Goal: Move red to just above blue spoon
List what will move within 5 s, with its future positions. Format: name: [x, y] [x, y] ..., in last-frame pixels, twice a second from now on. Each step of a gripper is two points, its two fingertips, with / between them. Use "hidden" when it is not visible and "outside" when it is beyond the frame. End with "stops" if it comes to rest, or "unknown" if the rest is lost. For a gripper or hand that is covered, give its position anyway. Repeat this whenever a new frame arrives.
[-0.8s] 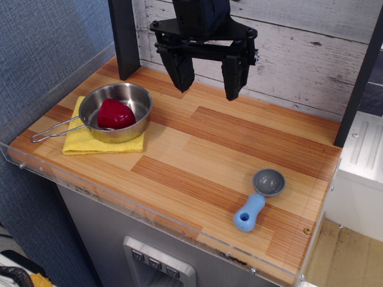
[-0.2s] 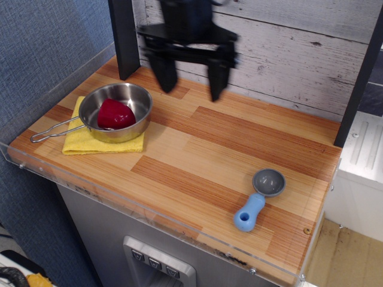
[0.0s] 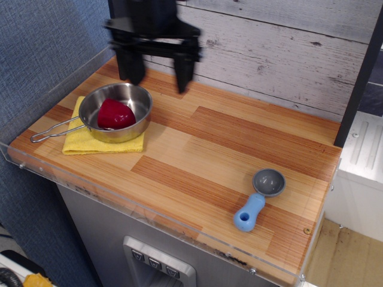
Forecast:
red toy fruit: [116, 115] [116, 115] [116, 115] [116, 115] [116, 115] [116, 115] [116, 115] [116, 115] [119, 113] [119, 99] [118, 77]
black robot gripper: [136, 84]/[182, 92] [74, 91]/[122, 92] [82, 95]/[124, 87] [104, 102]/[139, 85] [108, 127]/[134, 105] [95, 131]/[118, 103] [90, 121]/[112, 92] [105, 126]/[128, 98] [119, 128]/[137, 107] [116, 115]/[138, 102] [104, 95]/[141, 85]

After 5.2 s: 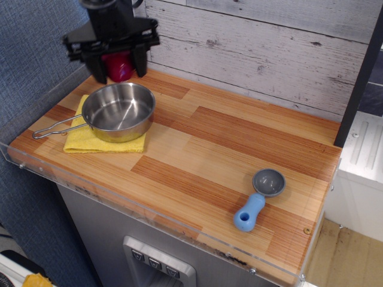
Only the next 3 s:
red toy fruit: [118, 65] [173, 60] [230, 73] [253, 101] [264, 124] [264, 127] [260, 124]
black robot gripper: [102, 83]/[141, 77] [155, 74]/[192, 74] [209, 83]/[246, 90] [231, 112]/[269, 120] [243, 136]/[281, 142] [245, 139]/[281, 142] [241, 136]/[277, 139]

